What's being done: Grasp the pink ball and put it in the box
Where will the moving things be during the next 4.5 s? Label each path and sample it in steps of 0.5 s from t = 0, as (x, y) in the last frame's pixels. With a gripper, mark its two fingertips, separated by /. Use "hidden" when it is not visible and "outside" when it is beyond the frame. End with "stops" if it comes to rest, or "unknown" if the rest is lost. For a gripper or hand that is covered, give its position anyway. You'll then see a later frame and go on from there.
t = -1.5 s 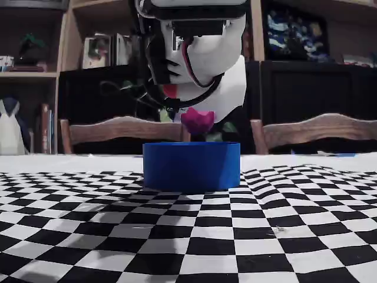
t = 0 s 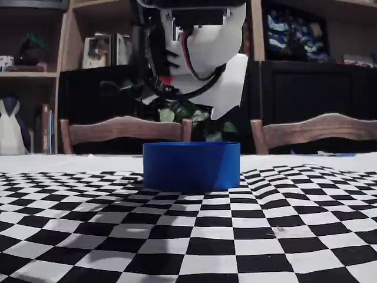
white robot gripper: (145, 103)/(214, 119) (179, 53)/(208, 67) (202, 37)/(206, 48) (207, 72)/(210, 82) (209, 107)/(211, 118) (210, 143)/(213, 154) (211, 157)/(214, 169) stops

